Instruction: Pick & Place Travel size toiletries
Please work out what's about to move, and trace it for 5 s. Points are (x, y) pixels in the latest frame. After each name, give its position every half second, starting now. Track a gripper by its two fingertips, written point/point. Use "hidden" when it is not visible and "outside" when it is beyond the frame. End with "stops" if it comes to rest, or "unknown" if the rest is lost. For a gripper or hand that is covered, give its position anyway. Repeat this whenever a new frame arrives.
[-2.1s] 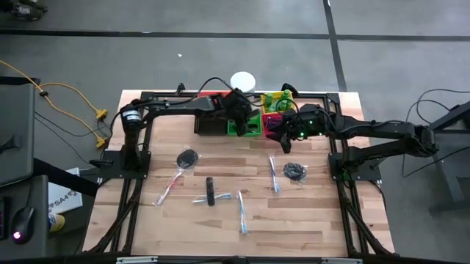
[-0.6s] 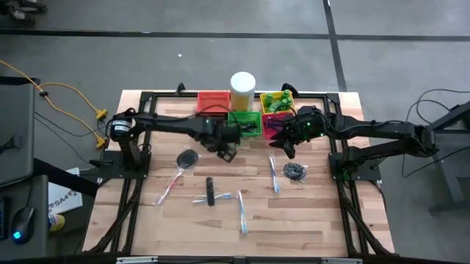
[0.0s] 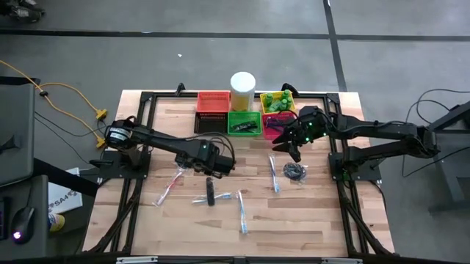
black folding comb: (210, 191) (210, 191) (210, 191) (210, 191) (210, 191) (210, 191) (210, 191) (210, 192) (209, 194) (208, 193) (221, 179)
robot's left gripper: (196, 163)/(205, 166) (196, 169)/(205, 171) (203, 174)/(212, 174) (209, 180)/(218, 179) (207, 186)/(216, 184) (206, 186)/(217, 185) (204, 191)/(218, 189) (206, 195)/(217, 194) (207, 195)/(213, 195) (206, 194)/(212, 194) (218, 183)/(224, 184)
robot's right gripper: (272, 149)/(272, 143) (278, 150)/(278, 144) (280, 146)/(280, 140) stops

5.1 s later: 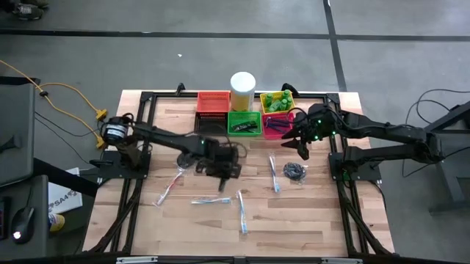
black folding comb: (224, 177) (231, 155) (238, 134) (243, 121) stops
robot's left gripper: (222, 177)/(228, 178) (234, 144)/(239, 147) (234, 120)/(238, 123) (242, 116)/(244, 122) (245, 116)/(246, 122) (242, 118)/(243, 124) (239, 116)/(242, 125) (230, 120)/(235, 129) (209, 136)/(215, 144) (189, 141)/(195, 149) (187, 142)/(193, 151)
robot's right gripper: (281, 145)/(281, 139) (281, 144)/(281, 138) (279, 139)/(280, 133) (278, 133)/(280, 127) (278, 130)/(280, 126) (277, 131)/(280, 126) (277, 132)/(280, 128) (283, 140)/(285, 136) (293, 151)/(296, 147) (296, 157)/(301, 157) (301, 168)/(307, 169)

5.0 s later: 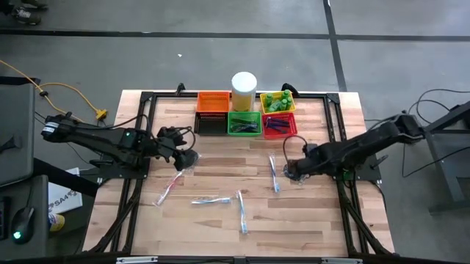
round dark item in crinkled plastic: (295, 172) (294, 171) (292, 170) (285, 163) (267, 148) (255, 131) (250, 131) (247, 131) (245, 132) (243, 133) (230, 125)
robot's left gripper: (187, 142)/(193, 151) (188, 144)/(193, 153) (188, 145)/(193, 153) (188, 145)/(193, 153) (204, 142)/(208, 150) (224, 132)/(230, 142) (236, 125)/(243, 137) (238, 127)/(244, 138) (238, 134)/(241, 137) (238, 136)/(239, 137) (227, 128)/(228, 129)
robot's right gripper: (301, 168)/(307, 169) (299, 174)/(305, 175) (301, 174)/(302, 174) (296, 166)/(296, 166) (277, 147)/(277, 147) (265, 128)/(265, 128) (258, 128)/(258, 128) (253, 131)/(253, 131) (251, 132)/(252, 132) (250, 137)/(250, 136) (259, 135)/(263, 129)

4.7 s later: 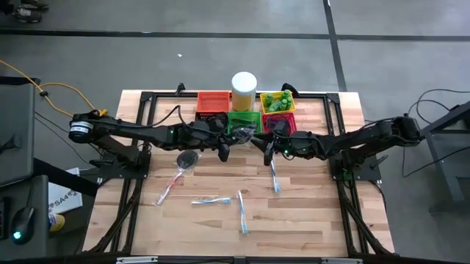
round dark item in crinkled plastic: (242, 134) (222, 118) (213, 104) (210, 101) (211, 103) stops
robot's left gripper: (237, 137)/(238, 138) (218, 119)/(219, 119) (210, 104)/(211, 104) (212, 101)/(213, 102) (210, 102)/(214, 102) (196, 98)/(202, 98) (176, 135)/(183, 137) (179, 147)/(186, 149) (184, 152)/(191, 155) (186, 155)/(193, 158) (187, 155)/(193, 158)
robot's right gripper: (250, 140)/(252, 136) (264, 132)/(268, 125) (264, 131)/(269, 125) (264, 131)/(269, 125) (265, 131)/(269, 125) (265, 134)/(269, 128) stops

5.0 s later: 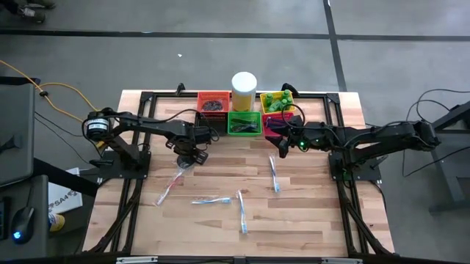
round black item in clear wrapper: (187, 159) (187, 160) (186, 160) (191, 153) (204, 125) (210, 110) (212, 103) stops
robot's left gripper: (187, 155)/(193, 158) (186, 157)/(191, 160) (189, 159)/(189, 159) (194, 154)/(194, 154) (207, 126)/(207, 126) (209, 105)/(209, 105) (211, 102)/(211, 102) (211, 97)/(212, 101) (197, 106)/(201, 110) (178, 140)/(182, 143) (166, 168)/(171, 171)
robot's right gripper: (265, 137)/(270, 130) (265, 137)/(270, 130) (265, 137)/(270, 130) (265, 137)/(270, 130) (265, 134)/(269, 128) (265, 129)/(270, 123) (266, 127)/(271, 121) (266, 127)/(271, 121) (264, 134)/(268, 128) (264, 142)/(266, 135) (264, 138)/(267, 132)

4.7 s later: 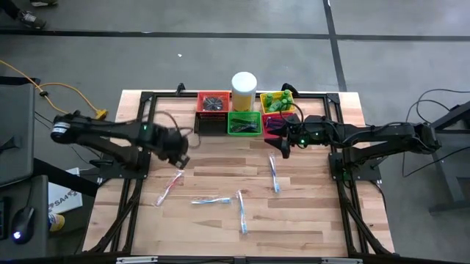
wrapped pink toothbrush: (169, 188) (169, 188) (169, 188) (169, 189) (169, 189) (172, 186) (194, 149) (208, 121) (210, 117) (211, 120) (211, 122)
robot's left gripper: (173, 155)/(178, 158) (165, 176)/(170, 179) (165, 186)/(171, 189) (166, 187)/(175, 193) (165, 192)/(169, 195) (172, 190)/(172, 191) (193, 160)/(193, 160) (208, 114)/(209, 115) (209, 120)/(210, 121) (208, 121)/(209, 122) (202, 121)/(205, 125)

